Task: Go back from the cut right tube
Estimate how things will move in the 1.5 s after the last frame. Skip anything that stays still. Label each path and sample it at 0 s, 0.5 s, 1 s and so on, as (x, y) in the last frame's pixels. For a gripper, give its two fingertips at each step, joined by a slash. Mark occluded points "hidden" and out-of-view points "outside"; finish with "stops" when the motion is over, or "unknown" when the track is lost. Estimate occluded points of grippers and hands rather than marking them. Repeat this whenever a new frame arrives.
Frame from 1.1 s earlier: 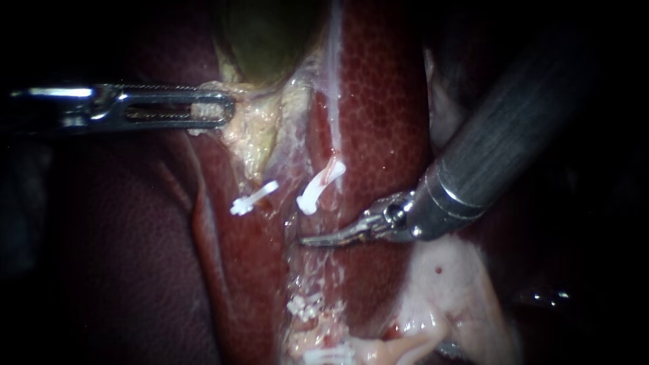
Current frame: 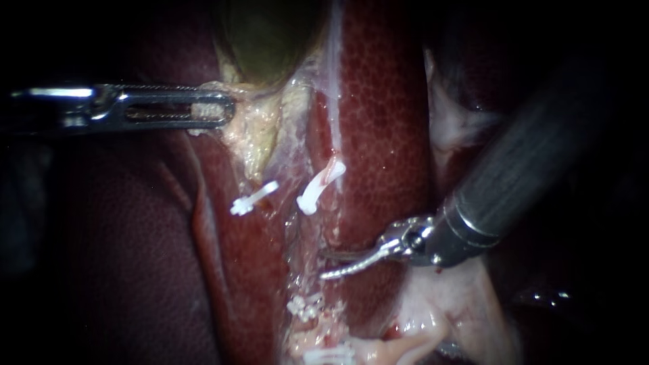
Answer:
gallbladder neck with clipped tube: (251, 132) (254, 133) (257, 134) (274, 142)
left gripper: (233, 107)/(229, 118) (237, 108)/(233, 119) (240, 109)/(236, 120) (266, 127)/(262, 138)
right gripper: (319, 253)/(320, 277) (349, 226)/(353, 262) (378, 199)/(386, 247) (388, 187)/(398, 241)

